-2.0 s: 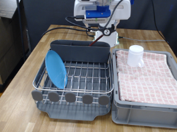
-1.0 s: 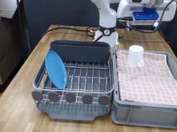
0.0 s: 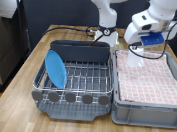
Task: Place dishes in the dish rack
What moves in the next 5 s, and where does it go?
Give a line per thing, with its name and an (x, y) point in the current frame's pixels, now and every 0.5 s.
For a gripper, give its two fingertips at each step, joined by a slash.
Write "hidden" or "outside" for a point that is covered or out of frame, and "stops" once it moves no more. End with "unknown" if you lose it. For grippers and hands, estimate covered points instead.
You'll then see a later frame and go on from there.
white mug: (136, 56) (136, 56) (136, 56) (136, 56) (136, 56) (136, 56) (137, 56) (139, 49) (143, 43) (141, 43) (134, 46)
gripper: (135, 48)/(152, 46) (136, 55)/(153, 52) (140, 56)/(156, 54) (138, 60)/(153, 58) (135, 63)/(150, 61) (136, 64)/(146, 62) (140, 62)/(142, 62) (143, 57)/(144, 57) (148, 49)/(149, 49) (147, 47)/(148, 47) (139, 51)/(141, 51)

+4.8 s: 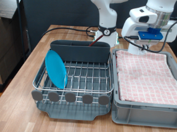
white mug: (137, 45) (130, 48) (120, 53) (117, 60) (115, 69) (113, 79) (111, 88) (106, 92) (103, 98) (103, 101) (104, 106)
gripper: (142, 49)/(144, 49) (133, 52)/(135, 52) (124, 57)/(126, 57) (122, 64)/(124, 64) (118, 71)/(120, 71) (115, 85)/(117, 85) (114, 92)/(116, 92) (108, 96)/(110, 96) (105, 102)/(107, 102) (105, 102)/(111, 103) (102, 96)/(123, 96)

